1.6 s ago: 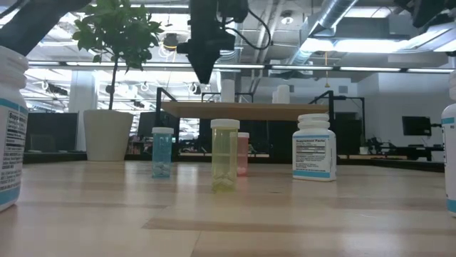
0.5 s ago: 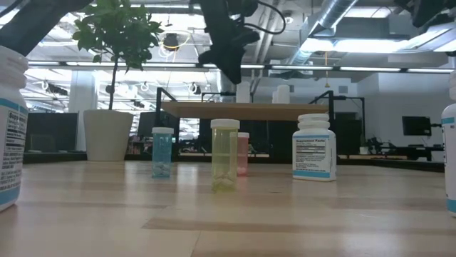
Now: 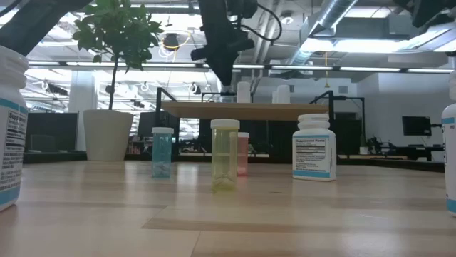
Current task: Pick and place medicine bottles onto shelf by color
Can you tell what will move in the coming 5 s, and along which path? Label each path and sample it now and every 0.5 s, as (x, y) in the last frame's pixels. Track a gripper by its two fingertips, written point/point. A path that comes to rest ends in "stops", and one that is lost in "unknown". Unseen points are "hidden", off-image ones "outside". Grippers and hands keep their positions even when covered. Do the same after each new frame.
white medicine bottle: (244, 94) (244, 94) (244, 94) (244, 94) (251, 93) (259, 93) (266, 93) stops
robot's left gripper: (228, 84)/(229, 84) (201, 72)/(203, 73) (208, 64)/(210, 64) (225, 95)/(225, 95) (232, 97)/(232, 97) (246, 101)/(246, 101) (262, 93)/(262, 93) (249, 80)/(249, 80) (222, 48)/(222, 48) (194, 56)/(194, 56) (199, 55)/(199, 55)
robot's right gripper: outside/(420, 23) outside/(420, 23) outside/(424, 21) outside/(424, 17) outside/(424, 17) outside/(424, 17) outside/(424, 18) outside/(401, 13) (293, 33)/(297, 39) (252, 68)/(261, 66) (230, 81)/(230, 81)

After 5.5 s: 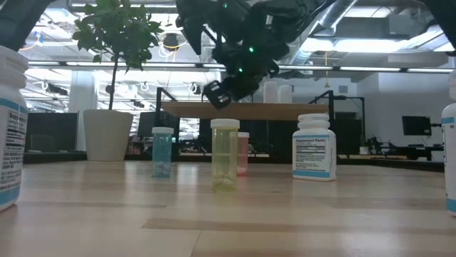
white medicine bottle: (270, 93) (270, 93) (273, 94) (278, 94) stops
robot's right gripper: (238, 98)/(238, 98) (252, 98)/(252, 98) (265, 99)/(265, 99) (273, 101)/(274, 101) (279, 96)/(280, 95) (303, 48)/(303, 48) (309, 75)/(309, 75) (299, 96)/(299, 96) (289, 94)/(289, 94) (290, 79)/(291, 79) (319, 19)/(320, 20)

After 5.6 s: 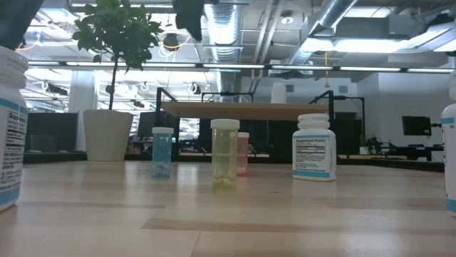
white supplement bottle with blue label: (314, 148) (314, 148) (314, 148) (314, 148) (314, 148) (295, 159) (283, 166) stops
robot's left gripper: (200, 38)/(200, 37) outside (142, 25)/(134, 10) (141, 28)/(132, 12) (142, 27)/(134, 12) (144, 27)/(135, 12) (145, 26)/(136, 11) (158, 34)/(150, 15) (152, 38)/(137, 21) (162, 53)/(149, 38) (227, 63)/(221, 42)
robot's right gripper: outside (343, 15)/(343, 32) (319, 80)/(323, 87) (309, 102)/(314, 107) (305, 112)/(312, 115) (307, 133)/(315, 133) (308, 122)/(315, 126) (385, 78)/(378, 80) (408, 3)/(399, 16) (411, 9)/(403, 20) (411, 2)/(390, 12)

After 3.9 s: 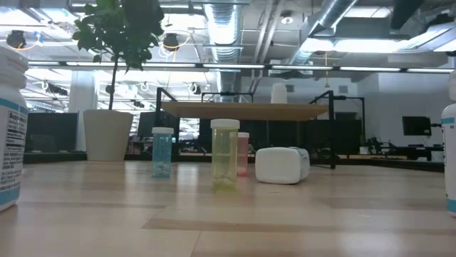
pink pill bottle: (240, 153) (240, 153) (240, 153) (240, 153) (240, 153) (240, 153) (240, 153) (240, 153) (240, 153) (239, 143) (235, 116)
robot's left gripper: (160, 34)/(148, 16) (153, 47)/(139, 31) (212, 67)/(204, 49) (251, 94)/(256, 82) (230, 104)/(236, 94) (220, 121)/(223, 115) (231, 139)/(235, 135) (241, 145)/(245, 144) (243, 143)/(246, 143) (245, 142)/(246, 142) (249, 101)/(251, 99)
robot's right gripper: (403, 14)/(398, 26) (411, 5)/(405, 18) (413, 5)/(392, 15) outside outside outside outside stops

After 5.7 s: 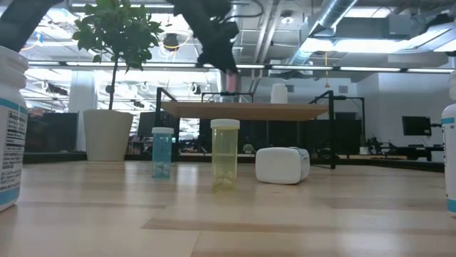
pink pill bottle: (231, 79) (228, 85) (224, 90) (222, 95) stops
robot's left gripper: (233, 76)/(236, 74) (220, 89)/(223, 87) (223, 96)/(226, 94) (223, 96)/(228, 94) (229, 91)/(234, 88) (226, 65)/(229, 58) (204, 55)/(201, 44) (159, 48)/(148, 33) (129, 100)/(122, 92) (143, 127)/(135, 123) (152, 135)/(144, 132)

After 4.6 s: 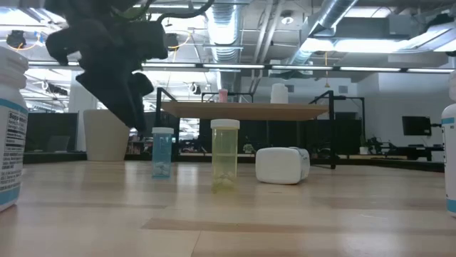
blue pill bottle: (162, 152) (162, 152) (165, 152) (167, 152) (167, 152) (168, 152) (174, 132) (186, 88) (195, 59) (205, 60) (219, 78)
robot's left gripper: (143, 131)/(135, 127) (154, 134)/(145, 131) (180, 153)/(171, 153) (175, 152)/(166, 153) (179, 150)/(171, 150) (178, 149)/(175, 149) (182, 137)/(180, 137) (197, 76)/(198, 72) (196, 64)/(197, 60) (205, 40)/(208, 38) (224, 71)/(227, 69)

